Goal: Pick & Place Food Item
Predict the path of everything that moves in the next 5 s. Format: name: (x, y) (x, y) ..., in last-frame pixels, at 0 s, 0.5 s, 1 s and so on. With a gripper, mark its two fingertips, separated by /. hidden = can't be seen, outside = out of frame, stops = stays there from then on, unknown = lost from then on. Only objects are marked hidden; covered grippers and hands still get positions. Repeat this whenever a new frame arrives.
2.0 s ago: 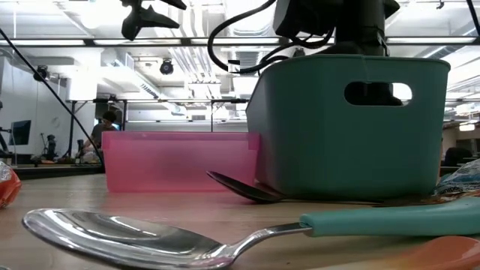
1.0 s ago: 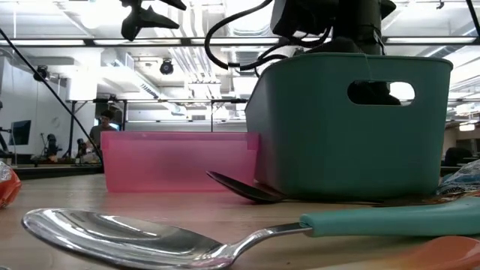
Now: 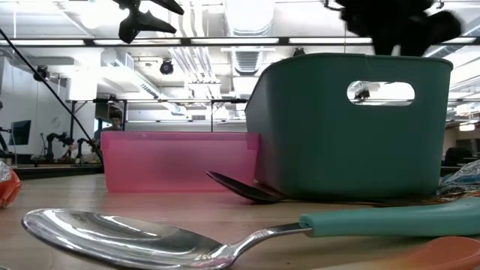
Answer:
clear and blue food bag: (464, 179) (464, 179) (464, 179) (464, 179) (462, 178) (459, 176) (458, 171) (459, 144) (443, 111) (416, 97) (395, 92)
robot's right gripper: (384, 68)/(405, 77) outside outside outside (462, 168)/outside (472, 172)/(478, 174) (474, 158)/(474, 159) (472, 113)/(472, 113) (429, 84)/(429, 84) (404, 63)/(404, 63) (383, 60)/(383, 60)

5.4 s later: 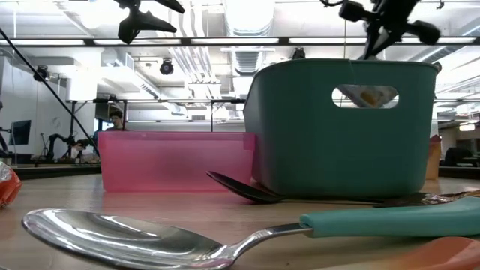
clear and blue food bag: (379, 89) (360, 102) hidden hidden hidden hidden hidden hidden hidden hidden hidden
robot's right gripper: (363, 61)/(363, 61) (343, 74)/(343, 74) (328, 105)/(328, 105) (328, 126)/(328, 126) (331, 136)/(331, 136) (336, 139)/(336, 139) (335, 140)/(335, 140) (330, 142)/(332, 141) (323, 140)/(338, 137) (324, 112)/(340, 112) (338, 82)/(353, 89)

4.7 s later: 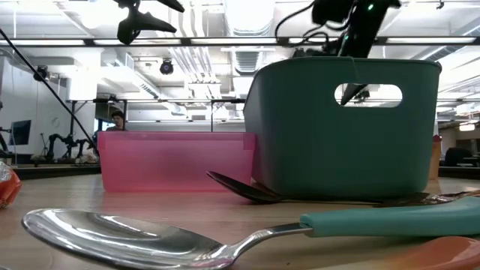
taco seasoning packet: (439, 200) (439, 200) (439, 200) (439, 200) (439, 200) (439, 200) (439, 200) (441, 191) (438, 139) (388, 13) (285, 14)
metal spoon with teal handle: (253, 234) (253, 234) (253, 234) (253, 234) (253, 234) (253, 234) (253, 234) (251, 234) (240, 236) stops
robot's left gripper: (177, 30)/(183, 11) (177, 30)/(183, 12) (177, 24)/(180, 2) (181, 27)/(183, 3) (194, 16)/outside (193, 12)/outside (192, 9)/outside (192, 9)/outside outside outside outside
robot's right gripper: (325, 100)/(341, 103) (344, 69)/(359, 80) (389, 44)/(405, 61) (470, 15)/outside outside outside outside outside outside outside (302, 17)/(303, 19)

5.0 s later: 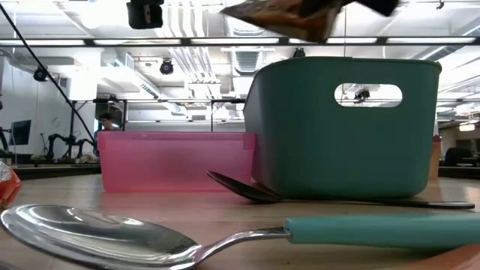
taco seasoning packet: (285, 14) (264, 8) (253, 1) (249, 2) (245, 5) (227, 14) (209, 24) (178, 69) (165, 103) (162, 121) (162, 134)
robot's left gripper: outside outside outside outside outside outside (186, 10)/(186, 10) (154, 63)/(154, 63) (149, 96)/(149, 96) (149, 117)/(149, 117) (149, 122)/(149, 122)
robot's right gripper: (302, 17)/(303, 19) (281, 9)/(282, 11) outside outside outside/(260, 5) outside/(267, 16) (270, 0)/(287, 20) (296, 17)/(313, 30) (306, 27)/(322, 36) (307, 29)/(323, 38) (307, 30)/(323, 39)

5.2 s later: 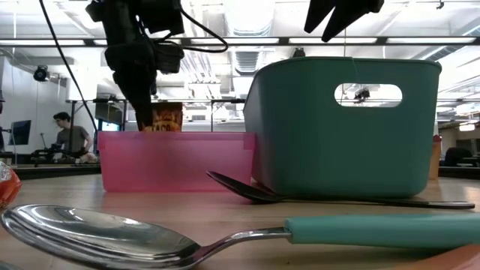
robot's left gripper: (149, 123)/(149, 123) (149, 124)/(149, 124) (149, 125)/(149, 124) (149, 125)/(148, 123) (153, 114)/(152, 111) (132, 93)/(129, 88) (83, 48)/(68, 32) outside outside outside outside
robot's right gripper: (308, 32)/(324, 41) (308, 32)/(324, 41) (310, 37)/(326, 45) (312, 38)/(327, 47) (312, 38)/(327, 47) (311, 39)/(326, 47) (309, 38)/(328, 48) (308, 38)/(335, 52) (311, 41)/(335, 54) (316, 42)/(339, 55) (318, 41)/(338, 53)

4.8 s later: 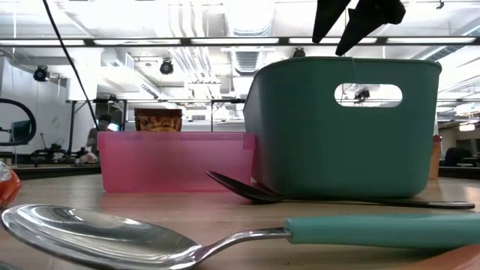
spice bottle with white label: hidden hidden hidden hidden hidden hidden hidden hidden hidden (81, 46) (145, 64)
robot's left gripper: outside outside outside outside outside outside outside outside outside (91, 30)/(73, 10) (155, 54)/(152, 40)
robot's right gripper: (316, 42)/(337, 54) (322, 35)/(342, 49) (323, 27)/(344, 43) (321, 27)/(343, 42) (321, 25)/(344, 41) (320, 23)/(343, 40) (320, 16)/(343, 36) (323, 12)/(346, 34) (323, 11)/(347, 34) outside/(337, 27) outside/(326, 29)

